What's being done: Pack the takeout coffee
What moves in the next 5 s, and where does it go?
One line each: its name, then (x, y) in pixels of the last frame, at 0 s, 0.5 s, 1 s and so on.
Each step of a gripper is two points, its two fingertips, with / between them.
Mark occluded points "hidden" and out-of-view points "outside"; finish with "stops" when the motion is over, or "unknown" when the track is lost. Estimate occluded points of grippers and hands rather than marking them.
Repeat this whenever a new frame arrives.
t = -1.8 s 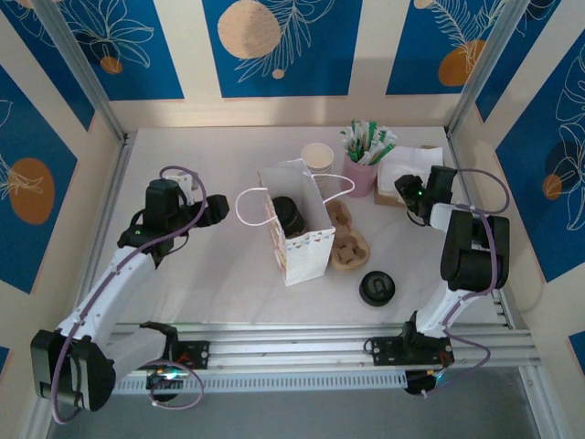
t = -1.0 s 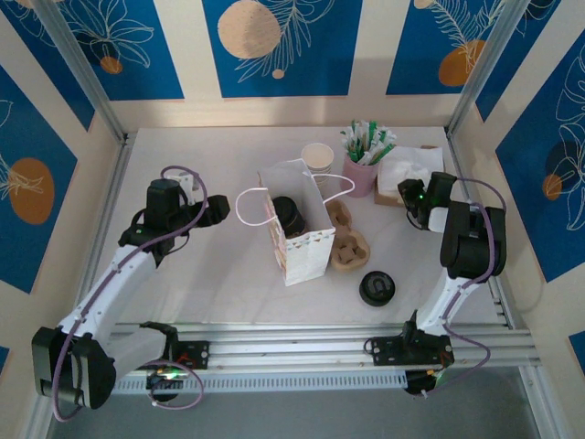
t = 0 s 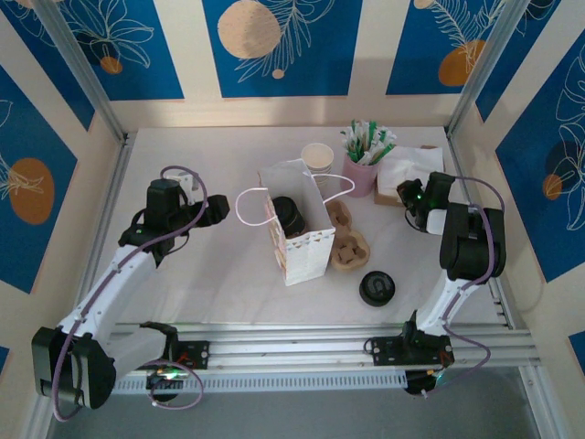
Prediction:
white paper napkin: (409, 170) (408, 168) (402, 166) (395, 165) (384, 168) (356, 189) (328, 209) (305, 224) (303, 213) (302, 202) (292, 189)
robot's left gripper: (203, 206)/(226, 202) (196, 209)/(220, 204) (190, 202)/(215, 197) (185, 184)/(213, 187) (233, 159)/(256, 181) (248, 157)/(267, 194) (274, 182)/(282, 224) (290, 197)/(292, 239) (297, 214)/(298, 229) (290, 192)/(290, 192) (277, 172)/(277, 172)
robot's right gripper: (401, 186)/(401, 186) (401, 177)/(401, 178) (409, 157)/(410, 158) (411, 165)/(411, 165) (380, 170)/(381, 170) (345, 202)/(345, 201) (318, 219)/(318, 219) (305, 233)/(305, 232) (298, 234)/(298, 233) (290, 237)/(291, 236) (298, 233)/(315, 208)

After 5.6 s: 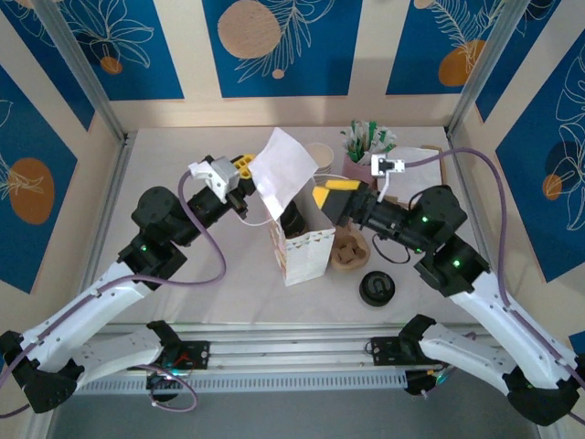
white paper napkin: (281, 171) (279, 178) (281, 183) (285, 185) (318, 172) (348, 158) hidden hidden hidden hidden hidden
robot's left gripper: (263, 159)/(263, 159) (271, 166)/(271, 166) (271, 167)/(271, 167) (272, 168)/(272, 168) (270, 158)/(285, 191) (243, 159)/(276, 184) (209, 167)/(249, 181) (190, 164)/(229, 167) (193, 167)/(231, 169) stops
robot's right gripper: (315, 190)/(327, 183) (303, 168)/(309, 165) (291, 178)/(291, 173) (295, 181)/(295, 181) (327, 171)/(327, 171) (376, 148)/(377, 148) (315, 171)/(316, 170) (300, 181)/(301, 180) (294, 205)/(301, 199) (291, 209)/(302, 201) (294, 200)/(306, 191)

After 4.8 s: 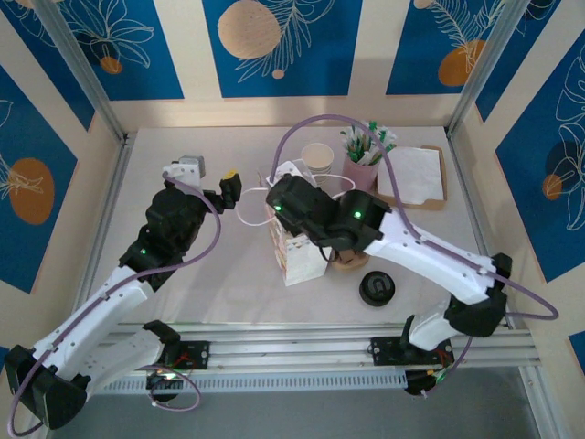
robot's left gripper: (193, 168)/(231, 170) (192, 169)/(230, 171) (168, 172)/(207, 167) (159, 187)/(195, 177) (156, 199)/(190, 189) (155, 207)/(187, 200) (159, 211)/(191, 205) (165, 206)/(197, 205) (167, 207)/(200, 207) stops
robot's right gripper: (288, 204)/(300, 196) (322, 198)/(345, 183) (347, 182)/(385, 175) (364, 183)/(402, 182) (383, 201)/(417, 204) (383, 203)/(416, 206) (380, 207)/(413, 211) (372, 206)/(404, 207) (370, 201)/(401, 200) (372, 205)/(402, 205) (374, 203)/(405, 205)

